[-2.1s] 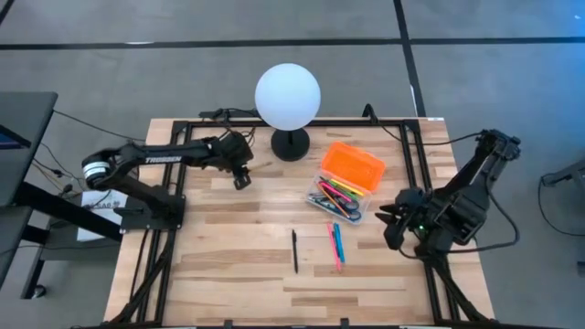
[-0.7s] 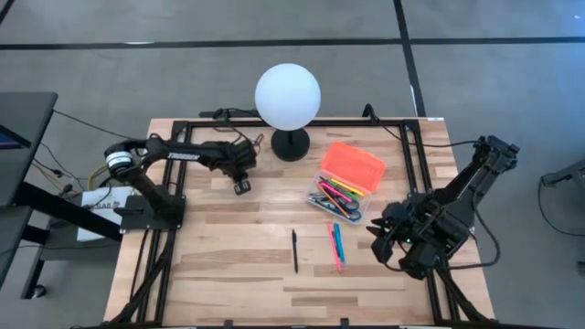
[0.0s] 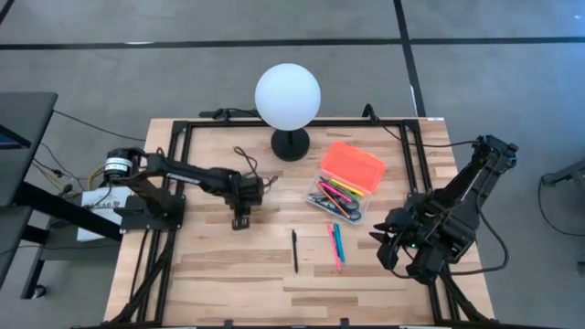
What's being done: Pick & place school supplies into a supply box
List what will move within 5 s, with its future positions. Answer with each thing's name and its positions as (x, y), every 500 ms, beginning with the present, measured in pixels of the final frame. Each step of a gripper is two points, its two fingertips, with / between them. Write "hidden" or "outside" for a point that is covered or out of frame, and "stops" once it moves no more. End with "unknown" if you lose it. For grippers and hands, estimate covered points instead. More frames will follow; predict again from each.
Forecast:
wooden pencil: (247, 207) (249, 228) (250, 233) (255, 237) (260, 241) (264, 244) (264, 244) (264, 244) (264, 244) (261, 244) (258, 246)
robot's left gripper: (245, 217)/(245, 217) (247, 233)/(247, 234) (248, 234)/(248, 235) (250, 243)/(250, 243) (257, 245)/(257, 245) (265, 242)/(265, 244) (267, 237)/(267, 245) (264, 241)/(264, 248) (259, 239)/(259, 245) (258, 236)/(259, 239) (255, 244)/(255, 244)

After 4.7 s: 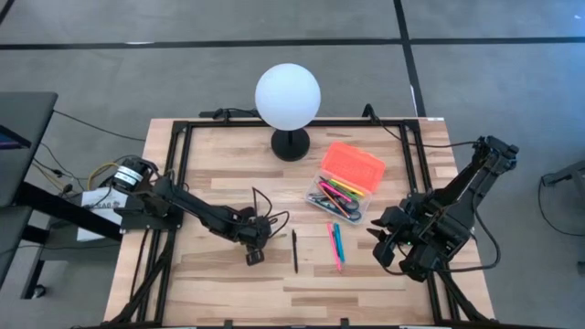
robot's left gripper: (257, 238)/(257, 239) (256, 245)/(256, 245) (261, 245)/(261, 245) (265, 246)/(265, 246) (267, 247)/(267, 247) (260, 244)/(261, 250) (263, 238)/(264, 245) (256, 239)/(257, 246) (250, 239)/(251, 246) stops

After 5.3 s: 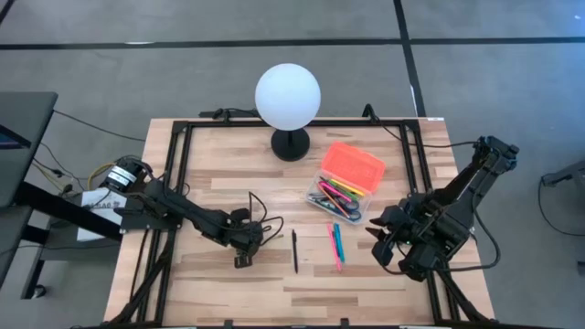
wooden pencil: (261, 242) (261, 243) (258, 242) (258, 241) (257, 240) (257, 238) (257, 236) (262, 231) (267, 221) (263, 211) (259, 210)
robot's left gripper: (251, 241)/(252, 248) (254, 245)/(254, 249) (250, 242)/(251, 245) (251, 237)/(251, 237) (252, 234)/(252, 234) (250, 233)/(250, 233) (252, 235)/(252, 236) (259, 230)/(259, 230) (268, 218)/(268, 218) (262, 207)/(264, 216) (256, 209)/(257, 217)

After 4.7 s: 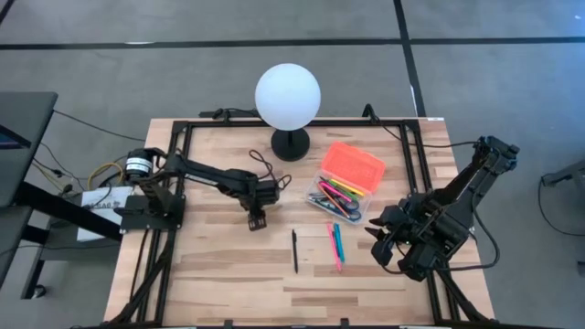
wooden pencil: (260, 207) (259, 212) (260, 215) (262, 217) (263, 217) (269, 217) (277, 219) (280, 221) (284, 225) (287, 229) (288, 229)
robot's left gripper: (258, 206)/(260, 215) (256, 214)/(256, 218) (256, 220)/(256, 221) (259, 218)/(259, 219) (261, 216)/(261, 218) (267, 217)/(267, 218) (274, 221)/(275, 223) (275, 219)/(275, 220) (281, 217)/(281, 217) (286, 220)/(286, 220) (281, 227)/(281, 236)

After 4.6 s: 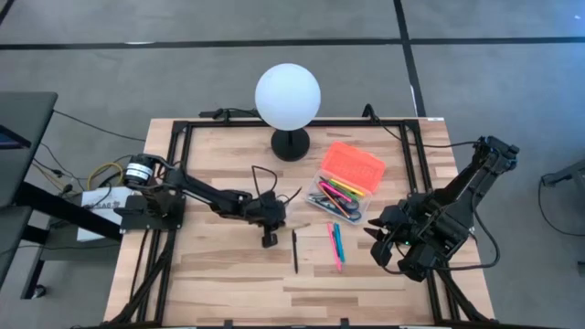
wooden pencil: (288, 229) (288, 229) (287, 228) (294, 228) (299, 228) (301, 228) (300, 227) (293, 225) (294, 228) stops
robot's left gripper: (286, 223)/(286, 224) (279, 228)/(279, 237) (271, 229)/(272, 232) (275, 231)/(275, 231) (282, 230)/(283, 231) (285, 232)/(286, 235) (286, 234)/(287, 234) (283, 227)/(283, 227) (287, 226)/(287, 227) (285, 232)/(286, 238) (295, 228)/(295, 235)

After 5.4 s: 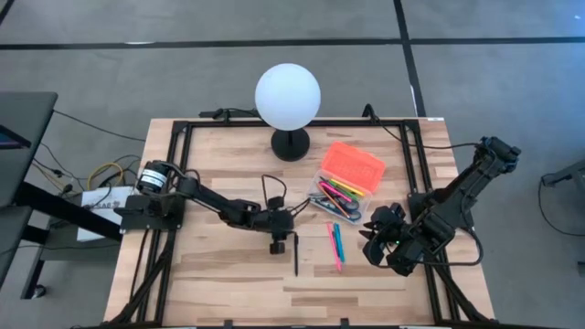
robot's left gripper: (293, 225)/(293, 232) (283, 227)/(283, 227) (285, 227)/(285, 228) (290, 227)/(290, 227) (292, 228)/(292, 228) (290, 231)/(290, 232) (287, 225)/(287, 229) (283, 221)/(283, 226) (281, 229)/(281, 230) (281, 234)/(281, 235) (281, 235)/(281, 235)
robot's right gripper: (360, 232)/(364, 226) (360, 231)/(363, 225) (359, 231)/(363, 226) (360, 231)/(363, 226) (360, 231)/(363, 226) (345, 241)/(347, 234) (323, 245)/(325, 238) (311, 241)/(312, 235) (309, 236)/(311, 229) (316, 238)/(317, 232) (316, 239)/(317, 233)

